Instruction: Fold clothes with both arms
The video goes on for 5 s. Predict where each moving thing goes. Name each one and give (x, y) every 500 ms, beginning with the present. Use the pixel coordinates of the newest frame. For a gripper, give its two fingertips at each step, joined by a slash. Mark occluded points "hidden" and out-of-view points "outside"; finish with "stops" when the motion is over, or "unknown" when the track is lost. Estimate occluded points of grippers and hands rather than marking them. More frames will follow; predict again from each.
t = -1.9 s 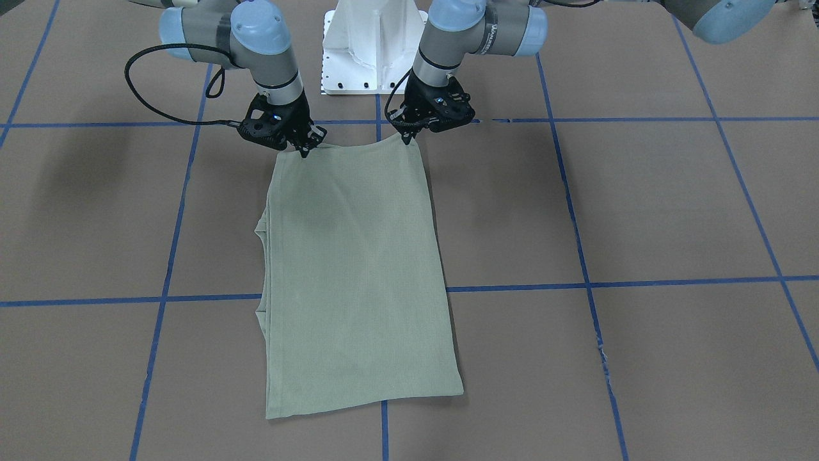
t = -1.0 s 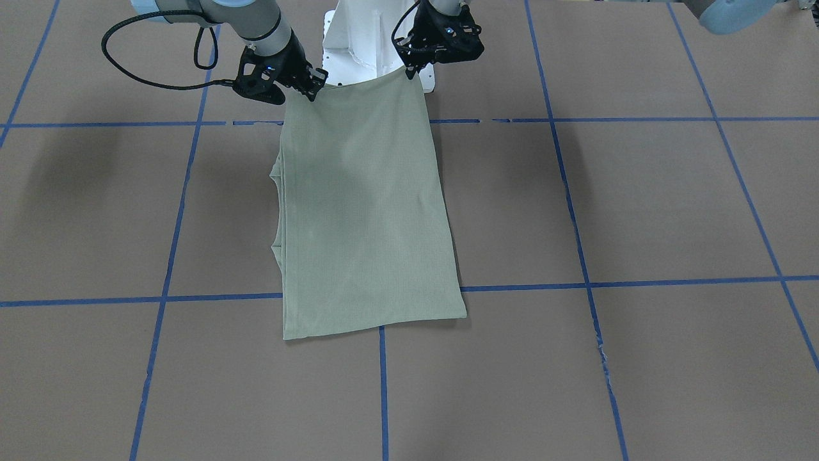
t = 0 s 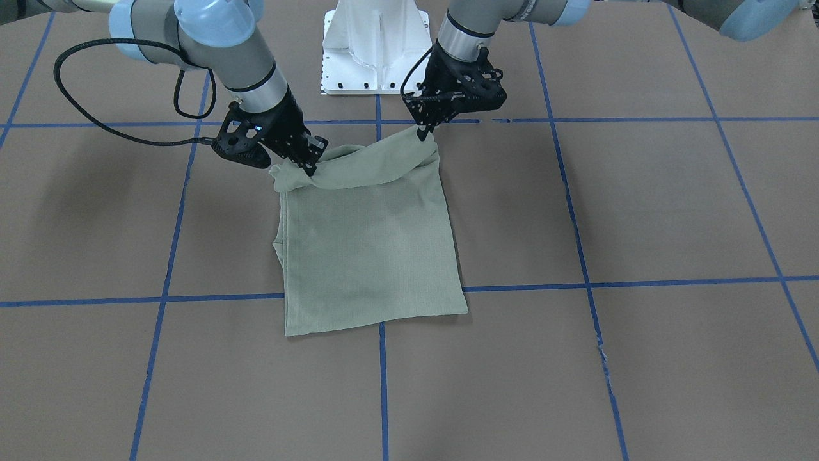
light green shirt: (369, 236) (369, 247) (370, 259) stops
robot's left gripper: (424, 145)/(422, 145) (430, 207)/(429, 207) (432, 240)/(430, 241) (465, 289)/(452, 294) (505, 305)/(462, 316) (560, 303)/(515, 308) (695, 301)/(644, 297) outside/(789, 247) outside outside outside
robot's right gripper: (311, 178)/(310, 178) (313, 236)/(312, 235) (317, 263)/(316, 262) (321, 297)/(307, 291) (313, 330)/(273, 312) (271, 337)/(223, 327) (104, 335)/(41, 339) outside outside outside outside

